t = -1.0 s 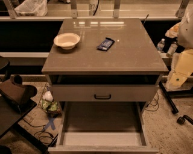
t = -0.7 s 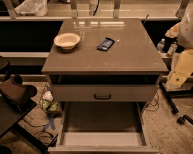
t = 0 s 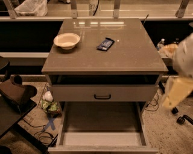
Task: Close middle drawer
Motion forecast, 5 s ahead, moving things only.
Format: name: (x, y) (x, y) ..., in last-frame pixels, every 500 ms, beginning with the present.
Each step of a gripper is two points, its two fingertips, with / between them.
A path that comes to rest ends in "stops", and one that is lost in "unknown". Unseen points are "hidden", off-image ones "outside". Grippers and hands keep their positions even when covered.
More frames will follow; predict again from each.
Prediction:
gray drawer with black handle: (103, 130) (103, 130) (103, 130) (103, 130) (103, 130) (103, 130) (103, 130) (103, 130) (103, 130) (103, 127) (102, 123)
robot gripper: (160, 51)/(162, 106) (153, 82)/(153, 138) (145, 104)/(143, 153) (146, 104)/(142, 153) (150, 125)/(146, 153) (154, 146)/(149, 153) outside outside outside (134, 152)/(134, 153) (130, 148)/(130, 150)

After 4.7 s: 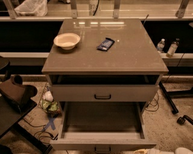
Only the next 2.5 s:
gray drawer with black handle: (103, 125) (102, 122) (102, 119) (102, 116) (102, 114) (102, 111)
robot gripper: (134, 152)/(134, 153) (129, 147)/(129, 148) (123, 141)/(123, 143) (119, 135)/(119, 138) (118, 131)/(118, 133) (115, 127)/(115, 129)

